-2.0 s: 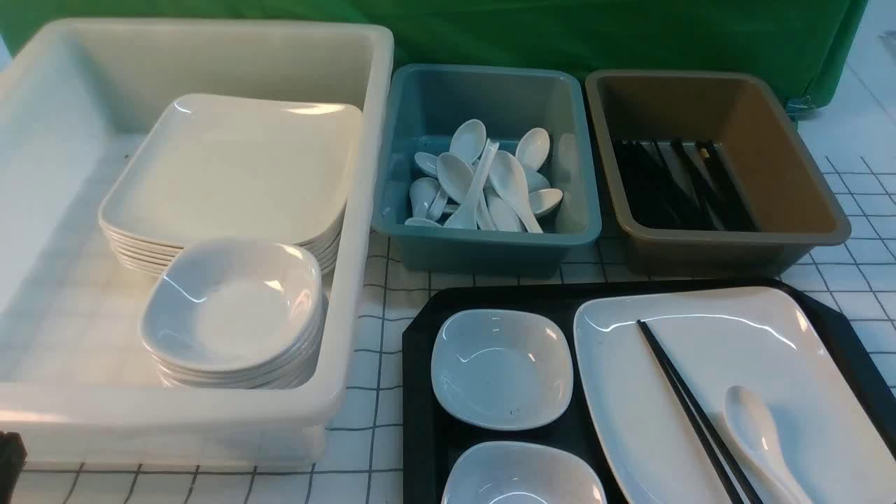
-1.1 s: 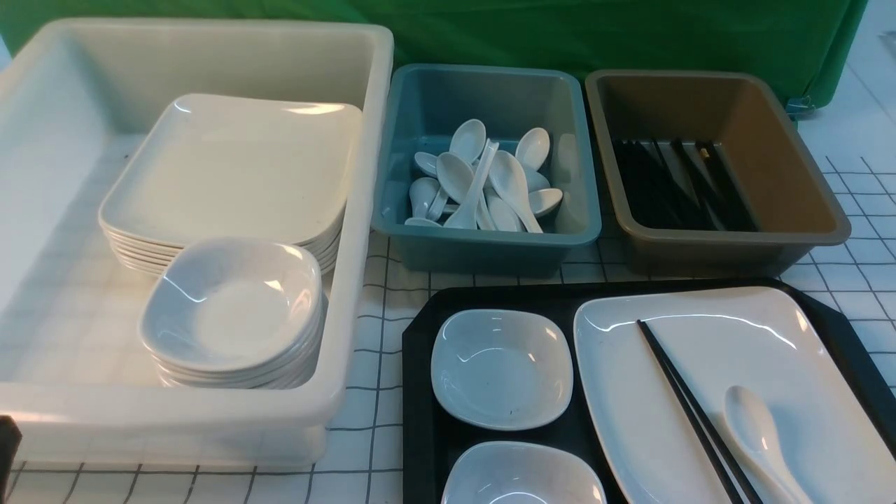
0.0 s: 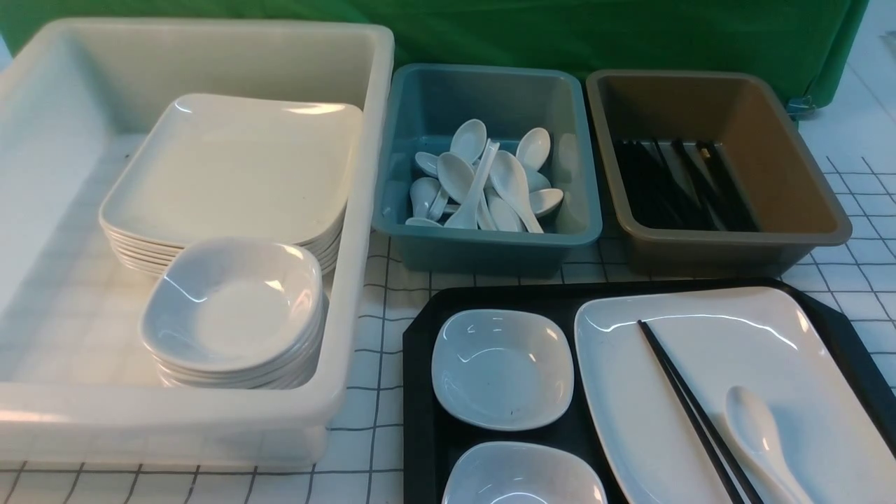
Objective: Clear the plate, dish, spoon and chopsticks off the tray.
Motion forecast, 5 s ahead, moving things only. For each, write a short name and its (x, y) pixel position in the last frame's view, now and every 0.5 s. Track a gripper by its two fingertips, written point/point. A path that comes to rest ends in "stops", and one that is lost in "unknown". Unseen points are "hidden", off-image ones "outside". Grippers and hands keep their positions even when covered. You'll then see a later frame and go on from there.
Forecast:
white soup spoon: (766, 447) (766, 447) (766, 447) (766, 447) (766, 447) (780, 337) (553, 76) (469, 171) stops
pair of black chopsticks: (703, 423) (703, 423) (703, 423) (703, 423) (703, 423) (703, 423) (703, 423) (703, 423) (714, 417) (725, 412) (736, 406)
robot's left gripper: outside (97, 409)/(100, 410) (281, 364)/(281, 364) (584, 408)/(584, 408) (587, 400)/(588, 400) (534, 344)/(534, 345) (394, 199)/(394, 199) (385, 226)/(385, 226) (417, 292)/(417, 292) (547, 388)/(548, 389) (550, 378)/(550, 378)
robot's right gripper: outside outside outside outside outside (767, 429)/(784, 425) (519, 132)/(533, 132) (520, 145)/(554, 144) (693, 417)/(739, 401) (685, 493)/(737, 476) (728, 475)/(740, 470)

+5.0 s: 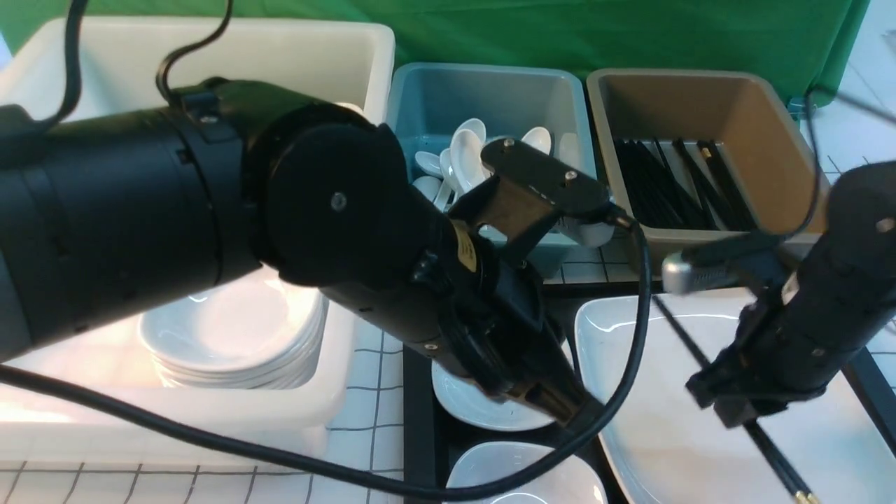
pair of black chopsticks: (736, 406) (762, 145) (708, 162) (691, 184) stops
small white dish: (524, 496) (524, 496) (524, 496) (524, 496) (524, 496) (524, 496) (530, 498) (539, 491) (511, 364) (300, 223) (200, 271)
robot's left gripper: (550, 378)/(550, 378) (653, 150)/(654, 151) (621, 233)/(622, 233) (528, 350)/(528, 350) (484, 446)/(491, 454) (464, 437)/(505, 484) (478, 463)/(502, 489) (491, 460)/(499, 468) (500, 347)/(504, 349) (182, 130)/(186, 130) (142, 261)/(146, 260)
robot's right gripper: (728, 475)/(740, 470) (737, 140)/(750, 138) (672, 140)/(703, 137) (751, 136)/(752, 136) (813, 338)/(814, 338) (848, 368)/(848, 367) (847, 367)/(848, 367) (847, 367)/(848, 367) (852, 310)/(852, 310) (628, 294)/(628, 292) (478, 276)/(478, 275)

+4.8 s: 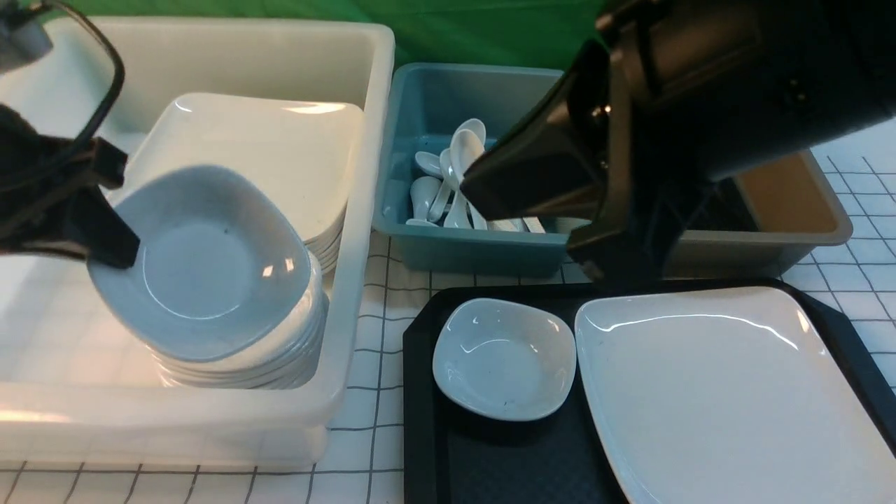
small white dish: (200, 263) (199, 282) (226, 297) (232, 300) stops
small white dish: (504, 358) (504, 358) (504, 358) (504, 358) (504, 358) (501, 355) (475, 303) (365, 127) (295, 214) (224, 301) (226, 297)
robot's left gripper: (126, 242)/(130, 241) (126, 271)/(138, 265) outside/(60, 218) (475, 290)/(476, 291) (523, 394)/(545, 440) (524, 396)/(539, 432) (560, 369)/(562, 373) (361, 72)/(365, 75) (272, 269)/(276, 272) (260, 279)/(299, 308) (497, 230)/(509, 236)
robot's right gripper: (504, 297)/(504, 296) (473, 271)/(474, 270) (554, 262)/(555, 260) (837, 287)/(837, 287) (884, 374)/(885, 374) (892, 369)/(892, 369) (873, 339)/(873, 338) (800, 195)/(800, 195) (532, 264)/(533, 263) (539, 234)/(539, 233) (860, 188)/(860, 188)

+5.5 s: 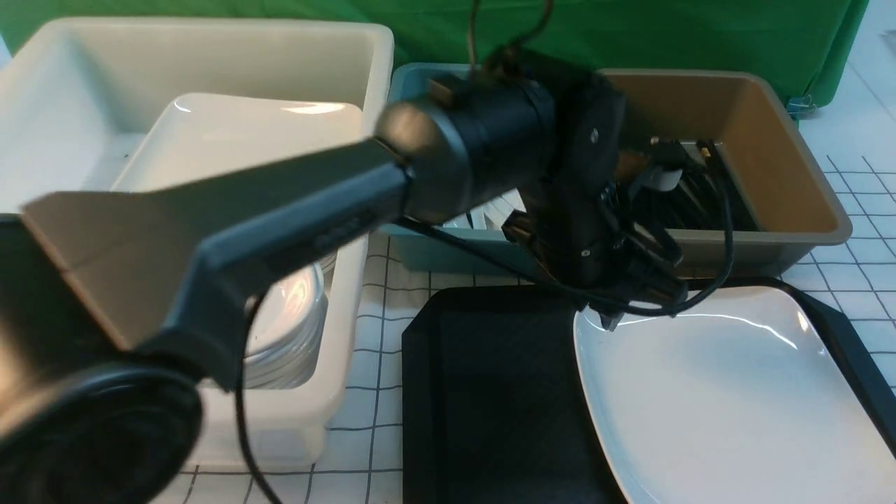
large white square plate: (736, 410) (735, 413) (734, 416) (674, 338) (576, 205) (385, 74) (220, 77) (196, 137) (216, 148) (227, 161) (231, 165)
robot's left gripper: (595, 300)/(622, 313) (573, 310)/(626, 331) (592, 322)/(611, 327) (604, 250)/(610, 252) (571, 109)/(576, 111) outside outside (30, 124)/(32, 121) (78, 154)/(82, 150) (67, 208)/(105, 185) (164, 107)/(175, 105)
robot's right gripper: outside outside outside outside outside (826, 119)/(826, 118) (526, 15)/(526, 14) (459, 40)/(459, 39) (445, 19)/(446, 19) (454, 43)/(455, 43) (518, 37)/(519, 37)

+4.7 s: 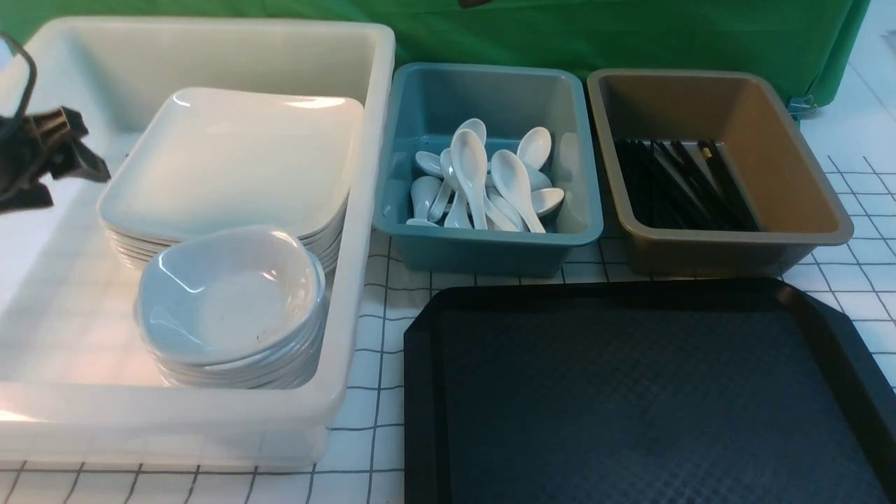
robot's left gripper: (55, 191)/(104, 166) (287, 79)/(287, 79) (157, 127)/(157, 127) (150, 385)/(150, 385) (144, 365)/(144, 366) (115, 341)/(116, 341) outside (18, 441)/(19, 441) stops
robot's right gripper: (456, 48)/(457, 48) outside outside outside outside outside outside outside outside outside outside

